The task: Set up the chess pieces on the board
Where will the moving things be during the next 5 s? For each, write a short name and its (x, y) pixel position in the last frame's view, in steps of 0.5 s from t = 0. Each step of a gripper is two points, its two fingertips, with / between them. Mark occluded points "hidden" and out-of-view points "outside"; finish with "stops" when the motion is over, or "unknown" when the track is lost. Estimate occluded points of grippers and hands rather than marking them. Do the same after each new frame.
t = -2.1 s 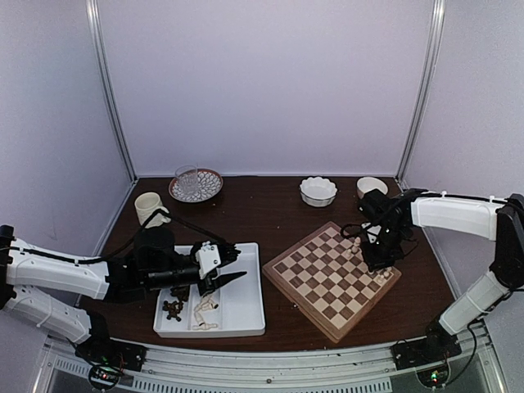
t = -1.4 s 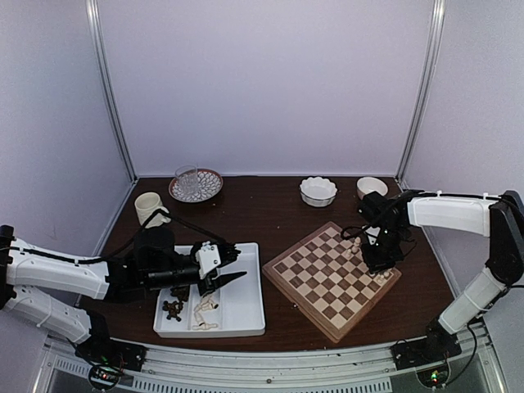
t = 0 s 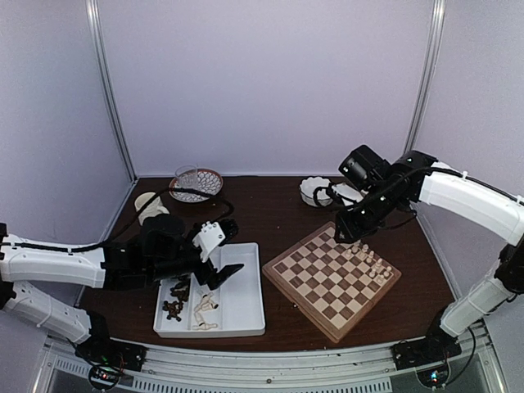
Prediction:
white pawn: (208, 299) (208, 299) (208, 299) hidden hidden hidden hidden hidden hidden (207, 278) (214, 277)
white bishop: (199, 307) (199, 307) (199, 307) (199, 307) (199, 307) (199, 307) (199, 307) (198, 307) (196, 305) (195, 294) (202, 285)
robot's left gripper: (224, 235)/(242, 266) (209, 256)/(220, 273) (206, 267)/(214, 277) (207, 280)/(214, 290) (206, 291)/(212, 300) (209, 294)/(213, 300) (207, 283)/(209, 286) (199, 286)/(207, 296) (202, 291)/(205, 294) (210, 279)/(212, 281) (211, 265)/(213, 267)
robot's right gripper: (337, 240)/(346, 237) (311, 230)/(322, 226) (309, 222)/(323, 217) (309, 221)/(325, 215) (313, 215)/(329, 209) (313, 216)/(329, 209) (312, 216)/(328, 210) (311, 217)/(327, 210) (311, 217)/(327, 211) (309, 217)/(325, 211) (301, 216)/(324, 209)

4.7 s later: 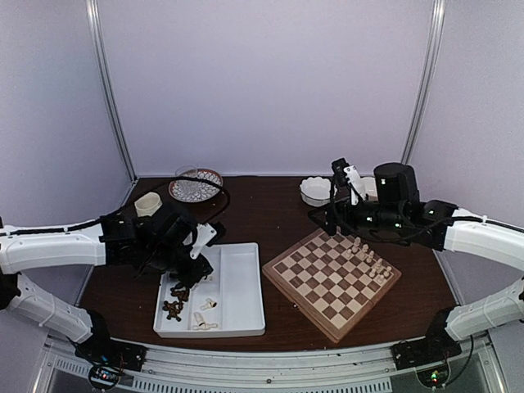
white pawn: (207, 278) (219, 277) (227, 278) (229, 279) (232, 281) (233, 281) (233, 281) (233, 281) (235, 280) (255, 248) (282, 224)
white bishop: (195, 286) (206, 285) (214, 287) (218, 288) (221, 289) (221, 290) (220, 290) (221, 290) (220, 290) (214, 279) (211, 274)
white pawn: hidden hidden (218, 278) (221, 279) (224, 281) (224, 282) (224, 282) (224, 282) (224, 282) (216, 271) (214, 266)
robot's left gripper: (209, 268)/(210, 270) (218, 268)/(220, 270) (223, 268)/(223, 270) (229, 272)/(229, 275) (230, 272)/(230, 275) (227, 271)/(228, 274) (228, 271)/(228, 273) (228, 271)/(228, 274) (228, 270)/(228, 273) (219, 260)/(220, 262) (219, 258)/(220, 260)
robot's right gripper: (308, 215)/(327, 207) (289, 230)/(309, 221) (258, 274)/(264, 257) (244, 288)/(244, 273) (240, 282)/(240, 270) (239, 285)/(239, 277) (237, 291)/(237, 284) (235, 288)/(235, 281) (235, 283)/(235, 280) (254, 250)/(256, 248) (302, 234)/(304, 232)

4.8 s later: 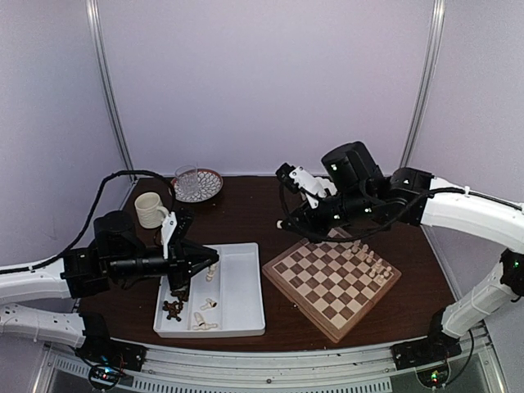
white pawn: (282, 224) hidden hidden hidden hidden hidden hidden (363, 265) (363, 265) (363, 265) hidden
white bishop: (210, 273) (212, 276) (214, 280) (216, 283) stops
white pawn: (213, 265) (215, 269) (217, 272) (219, 276) stops
robot's left gripper: (216, 254)/(217, 257) (222, 263)/(223, 265) (223, 265)/(224, 267) stops
robot's right gripper: (283, 226)/(285, 224) (337, 247)/(340, 245) (355, 257)/(357, 256) (364, 265)/(366, 263) (365, 264)/(367, 262) (365, 265)/(367, 263) (364, 265)/(366, 263) (359, 264)/(369, 258) (337, 245)/(348, 237) (311, 219)/(335, 200) (268, 277)/(276, 257)

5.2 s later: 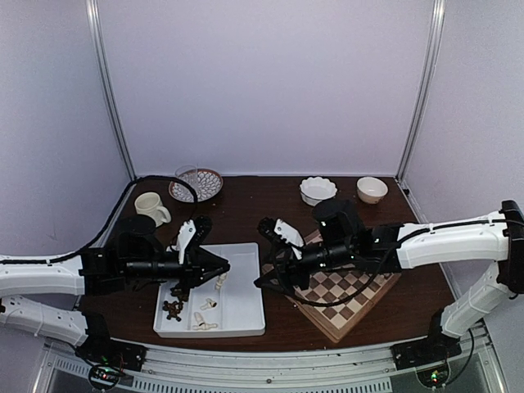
white bishop: (220, 281) (219, 273) (223, 250) (224, 220) (220, 211) (216, 202) (214, 199) (211, 199) (215, 200) (267, 188) (301, 205)
white pawn: (224, 273) (220, 263) (221, 238) (219, 207) (213, 198) (207, 189) (206, 188) (204, 188) (200, 190) (169, 192) (186, 219)
robot's left gripper: (227, 264)/(228, 266) (221, 252)/(222, 254) (219, 224)/(220, 224) (213, 191)/(214, 191) (201, 177)/(200, 177) (201, 176)/(200, 175) (201, 177)/(200, 177) (200, 179)/(199, 178) (196, 180)/(195, 180) (152, 176)/(153, 176) (190, 212)/(192, 213)
robot's right gripper: (255, 285)/(262, 262) (237, 292)/(243, 272) (239, 273)/(250, 253) (243, 234)/(255, 225) (226, 224)/(234, 220) (217, 212)/(223, 208) (214, 209)/(218, 206) (211, 211)/(215, 208) (218, 211)/(220, 210) (272, 190)/(276, 189) (308, 204)/(311, 202)

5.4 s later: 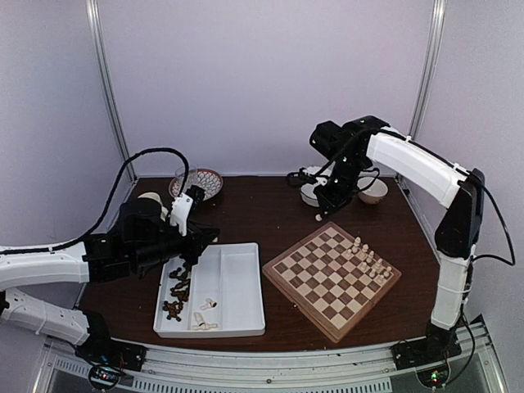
white bishop: (319, 216) (333, 225) (344, 232) (348, 236) (349, 238) (349, 240) (349, 241) (349, 241) hidden (349, 241) (349, 241)
robot's left gripper: (216, 229)/(218, 230) (219, 238)/(221, 240) (222, 243)/(224, 245) (223, 245)/(225, 247) (224, 246)/(226, 248) (224, 247)/(226, 248) (225, 247)/(226, 249) (231, 253)/(232, 255) (240, 259)/(241, 261) (258, 277)/(259, 280) (287, 271)/(288, 274)
robot's right gripper: (325, 216)/(327, 215) (341, 226)/(344, 224) (346, 234)/(349, 232) (353, 234)/(355, 233) (352, 239)/(354, 237) (351, 241)/(353, 239) (347, 239)/(354, 234) (336, 209)/(345, 202) (291, 227)/(302, 219) (307, 224)/(318, 220) (323, 209)/(348, 207)

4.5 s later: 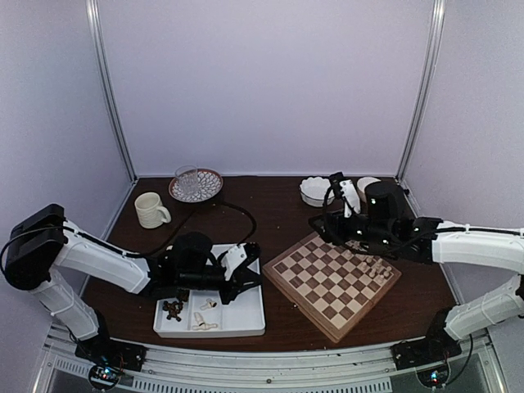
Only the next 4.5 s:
robot's left gripper: (261, 279)/(261, 281) (288, 269)/(290, 271) (299, 265)/(301, 267) (296, 264)/(302, 274) (282, 237)/(292, 254) (227, 243)/(248, 270) (215, 235)/(239, 259) stops
robot's right gripper: (310, 220)/(322, 217) (323, 209)/(348, 207) (326, 209)/(351, 207) (326, 210)/(351, 207) (314, 197)/(343, 196) (302, 217)/(322, 211) (296, 261)/(308, 253) (290, 274)/(299, 268) (291, 277)/(298, 272) (293, 274)/(296, 272)

